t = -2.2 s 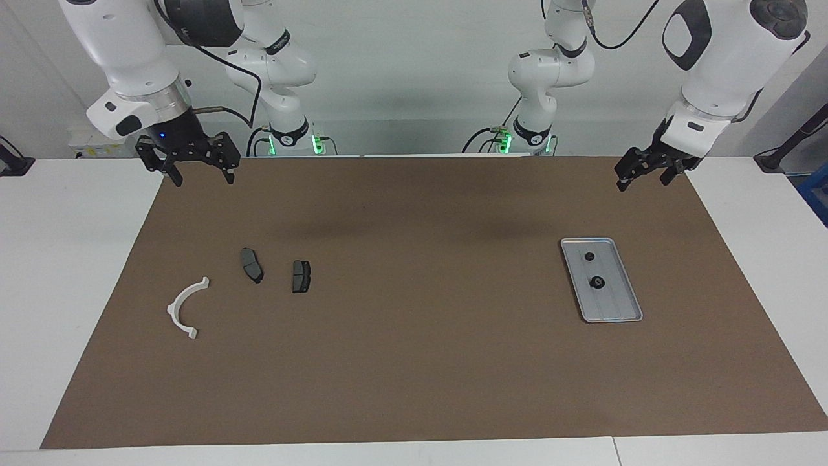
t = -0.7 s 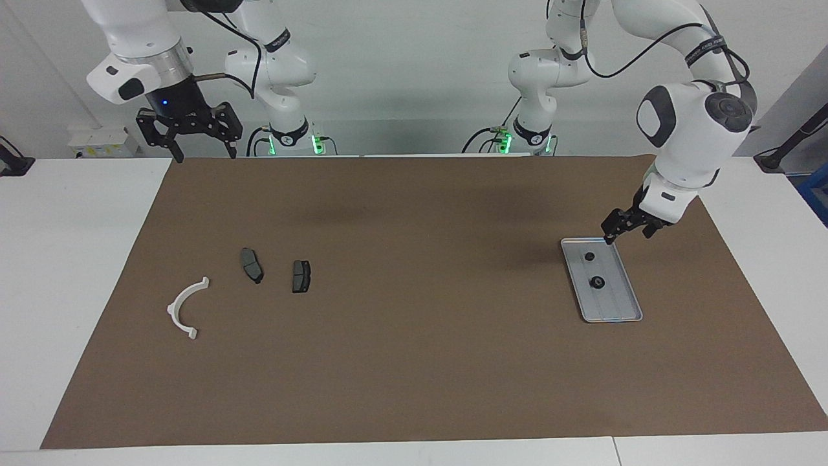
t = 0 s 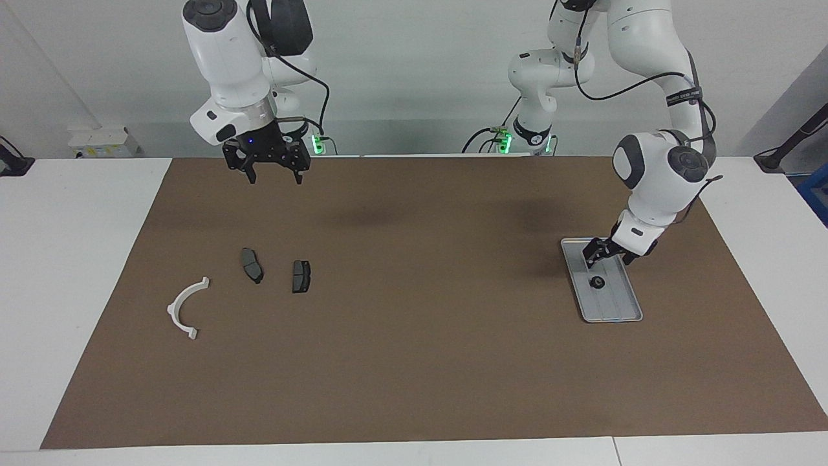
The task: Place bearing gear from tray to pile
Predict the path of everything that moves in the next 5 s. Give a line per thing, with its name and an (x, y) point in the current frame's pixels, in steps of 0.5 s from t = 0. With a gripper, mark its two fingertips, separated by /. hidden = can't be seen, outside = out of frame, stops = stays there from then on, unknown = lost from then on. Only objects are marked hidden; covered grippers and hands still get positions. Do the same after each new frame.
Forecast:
larger black bearing gear: (596, 282) (596, 282) (596, 282) (596, 282) (596, 282) (555, 285) (479, 284) (464, 282) stops
robot's left gripper: (589, 268)/(622, 263) (587, 275)/(618, 270) (590, 280)/(610, 277) (591, 284)/(611, 281) (594, 285)/(606, 283) (556, 289)/(566, 284) (478, 288)/(488, 281) (467, 289)/(476, 282) (479, 285)/(501, 270) (574, 258)/(606, 252) (591, 254)/(615, 251)
robot's right gripper: (261, 194)/(302, 196) (287, 218)/(327, 219) (293, 218)/(333, 218) (297, 218)/(336, 218) (297, 218)/(336, 218) (297, 218)/(336, 218) (296, 218)/(335, 218) (295, 218)/(335, 218) (296, 220)/(335, 220) (345, 226)/(381, 233) (387, 238)/(422, 246)

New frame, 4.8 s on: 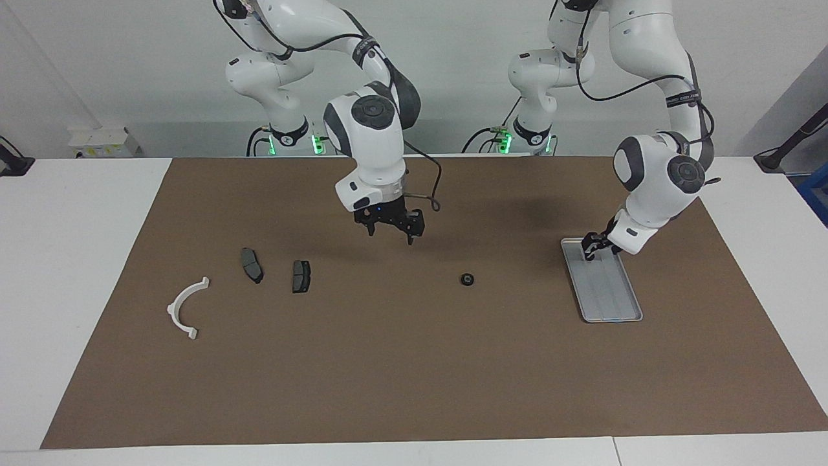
larger black bearing gear: (467, 280) (467, 280) (467, 280) (467, 280) (467, 280) (467, 280) (467, 280) (462, 277) (424, 265) (323, 253) (238, 289)
smaller black bearing gear: (589, 256) (589, 256) (589, 256) (589, 256) (589, 256) (592, 253) (598, 250) (597, 251) (584, 254) (512, 267) (460, 281)
robot's left gripper: (589, 254)/(616, 250) (588, 256)/(610, 252) (585, 258)/(604, 254) (585, 258)/(603, 254) (587, 257)/(600, 255) (593, 254)/(600, 252) (599, 252)/(606, 249) (598, 252)/(605, 250) (590, 256)/(597, 253) (503, 272)/(510, 268) (462, 285)/(469, 281)
robot's right gripper: (372, 234)/(408, 242) (415, 244)/(449, 255) (438, 260)/(469, 271) (448, 266)/(478, 277) (451, 268)/(477, 278) (458, 275)/(479, 282) (463, 278)/(476, 283) (463, 278)/(475, 283) (422, 261)/(436, 266) (306, 251)/(323, 251) (226, 291)/(244, 288)

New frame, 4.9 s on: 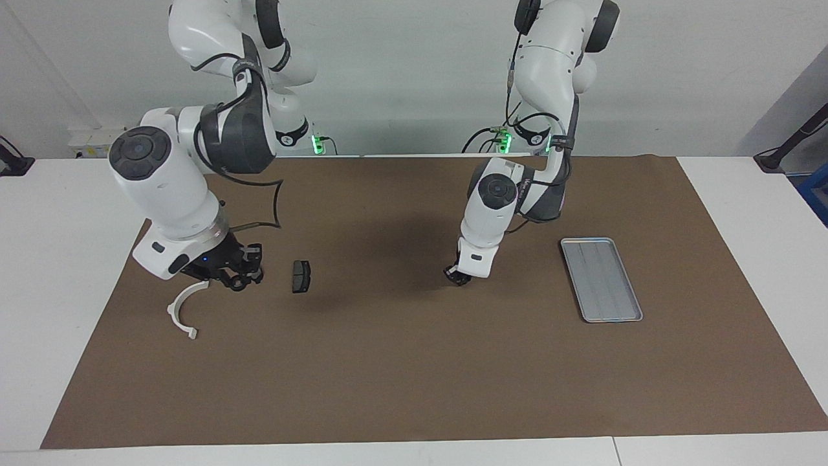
larger black bearing gear: (237, 283) (243, 307) (233, 323) stops
robot's left gripper: (462, 285)/(469, 281) (462, 285)/(476, 276) (558, 268)/(587, 250) (620, 202)/(654, 190) (622, 196)/(657, 185) (619, 194)/(655, 185) (627, 192)/(663, 181) (623, 180)/(662, 172) (625, 179)/(664, 172) (623, 181)/(662, 174) (619, 181)/(658, 174)
robot's right gripper: (229, 283)/(247, 280) (236, 310)/(252, 307) (225, 325)/(240, 322) (227, 329)/(246, 325) (257, 297)/(298, 291) (368, 241)/(407, 247) (422, 239)/(458, 249) (443, 257)/(477, 267) (447, 267)/(481, 276) (451, 270)/(484, 279) (453, 275)/(483, 283)

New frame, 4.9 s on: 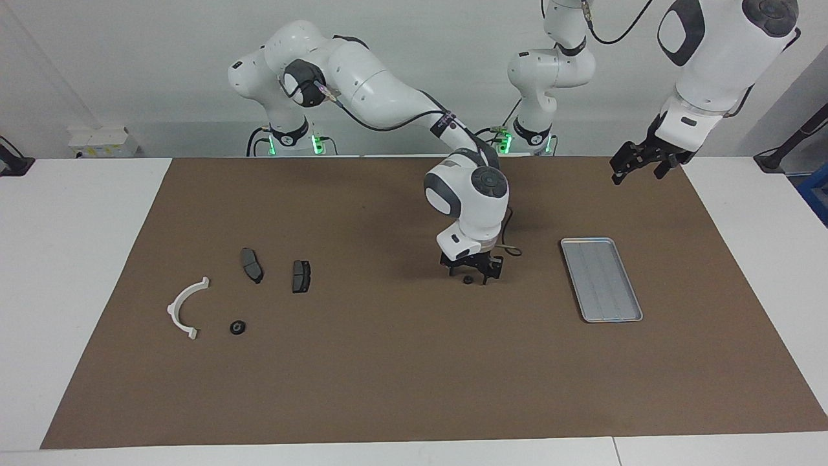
smaller black bearing gear: (467, 280) (467, 280) (469, 281) (435, 273) (385, 286) (335, 307) (285, 328) (276, 333) stops
robot's right gripper: (453, 274)/(483, 282) (460, 279)/(476, 283) (466, 281)/(475, 284) (439, 278)/(448, 280) (329, 272)/(340, 271) (275, 318)/(286, 316) (269, 331)/(279, 329) (269, 335)/(284, 332) (251, 335)/(290, 326) (238, 326)/(279, 318) (204, 270)/(249, 263)

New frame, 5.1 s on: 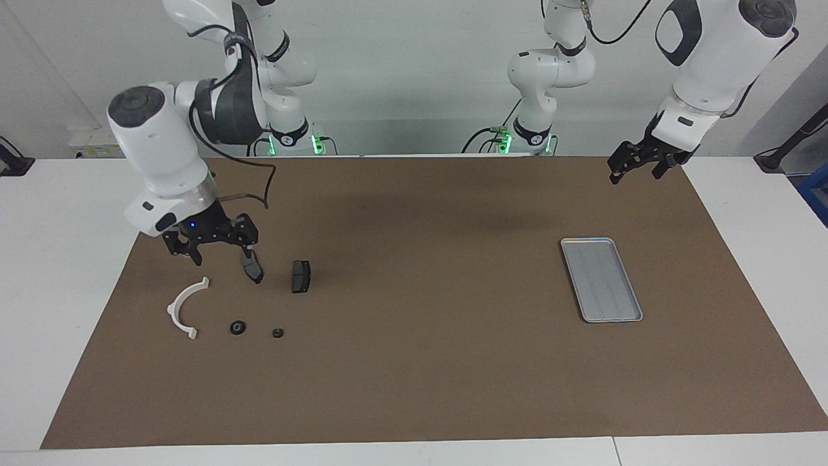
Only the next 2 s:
robot's right gripper: (199, 254)/(245, 247) (193, 169)/(241, 163) (197, 159)/(244, 155) (190, 175)/(239, 172) (189, 179)/(237, 176)

